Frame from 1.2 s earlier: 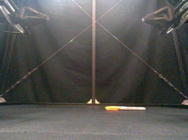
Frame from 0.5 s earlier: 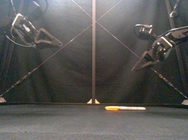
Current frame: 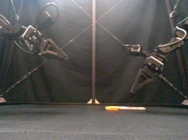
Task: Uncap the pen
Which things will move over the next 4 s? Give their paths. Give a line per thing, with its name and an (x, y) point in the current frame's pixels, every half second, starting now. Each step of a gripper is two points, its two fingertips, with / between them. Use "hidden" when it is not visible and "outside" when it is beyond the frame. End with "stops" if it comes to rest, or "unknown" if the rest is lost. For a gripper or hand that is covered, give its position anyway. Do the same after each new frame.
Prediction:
white marker pen body: (128, 108) (128, 108) (124, 103) (110, 82) (101, 66) (99, 63) (97, 60) (101, 59) (107, 58)
orange pen cap: (112, 108) (112, 108) (109, 103) (96, 80) (87, 63) (85, 59) (83, 56) (79, 55) (71, 55)
robot's left gripper: (63, 53)/(61, 50) (64, 55)/(61, 50) (66, 54)/(62, 49) (68, 54)/(67, 48) (77, 56)/(77, 50) (80, 55)/(80, 49) (80, 54)/(80, 51) (75, 51)/(75, 49) (64, 50)/(63, 47)
robot's right gripper: (134, 83)/(133, 85) (136, 98)/(135, 98) (138, 101)/(137, 101) (118, 72)/(118, 73) (112, 61)/(112, 63) (110, 57)/(109, 59) (109, 56)/(109, 58) (113, 52)/(112, 54) (122, 51)/(121, 53)

